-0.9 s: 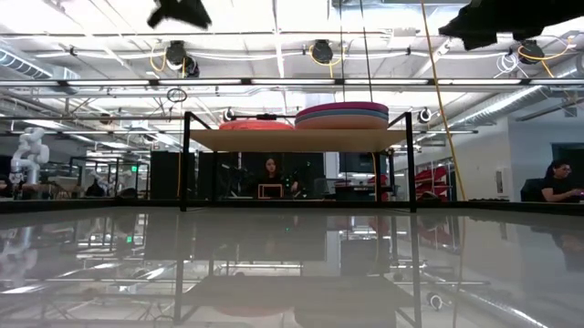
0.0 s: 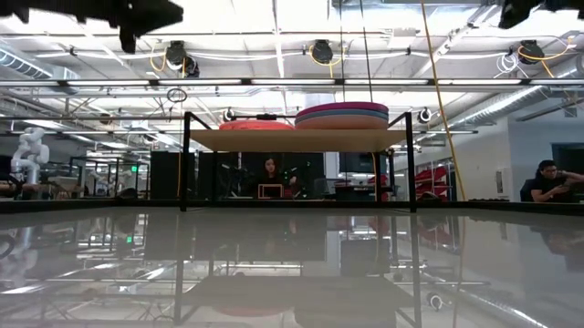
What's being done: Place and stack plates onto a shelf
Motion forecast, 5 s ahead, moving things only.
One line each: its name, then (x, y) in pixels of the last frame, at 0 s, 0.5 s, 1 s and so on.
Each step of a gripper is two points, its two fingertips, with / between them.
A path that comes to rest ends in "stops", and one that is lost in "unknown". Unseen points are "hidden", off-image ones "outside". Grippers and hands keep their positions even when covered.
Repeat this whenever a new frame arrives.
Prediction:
robot's left gripper: (184, 17)/(184, 10) (180, 51)/(179, 45) (173, 72)/(172, 67) stops
robot's right gripper: outside (501, 5)/(487, 15) (493, 28)/(481, 36) stops

